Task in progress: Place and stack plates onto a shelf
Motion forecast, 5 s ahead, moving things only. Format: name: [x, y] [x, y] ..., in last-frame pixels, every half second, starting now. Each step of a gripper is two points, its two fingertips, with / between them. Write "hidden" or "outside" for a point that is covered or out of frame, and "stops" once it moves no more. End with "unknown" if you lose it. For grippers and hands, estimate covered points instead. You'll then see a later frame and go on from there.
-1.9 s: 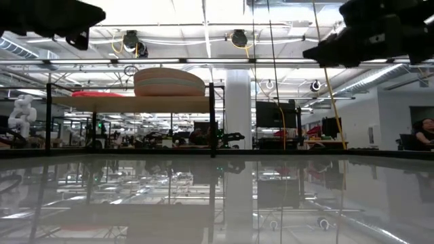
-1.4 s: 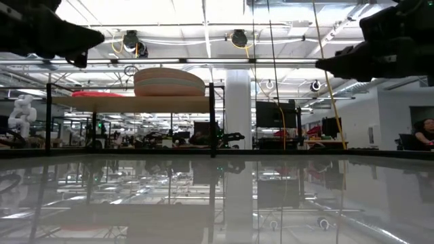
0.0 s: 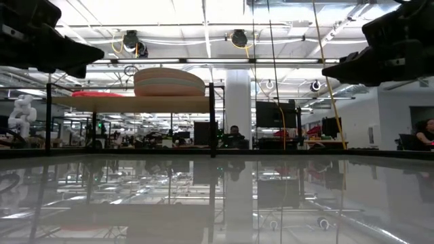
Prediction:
robot's left gripper: [103, 54]/[100, 52] [100, 55]/[97, 53] [98, 52]/[95, 50] [97, 53]/[95, 52] [97, 53]/[95, 51] [97, 53]/[95, 51] [94, 46]/[91, 44] [99, 51]/[97, 49] [97, 50]/[95, 48] [101, 53]/[98, 52] [100, 53]/[97, 51]
robot's right gripper: [325, 78]/[325, 78] [334, 81]/[334, 81] [338, 82]/[338, 82] [351, 76]/[351, 76] [351, 74]/[351, 74] [351, 64]/[351, 64] stops

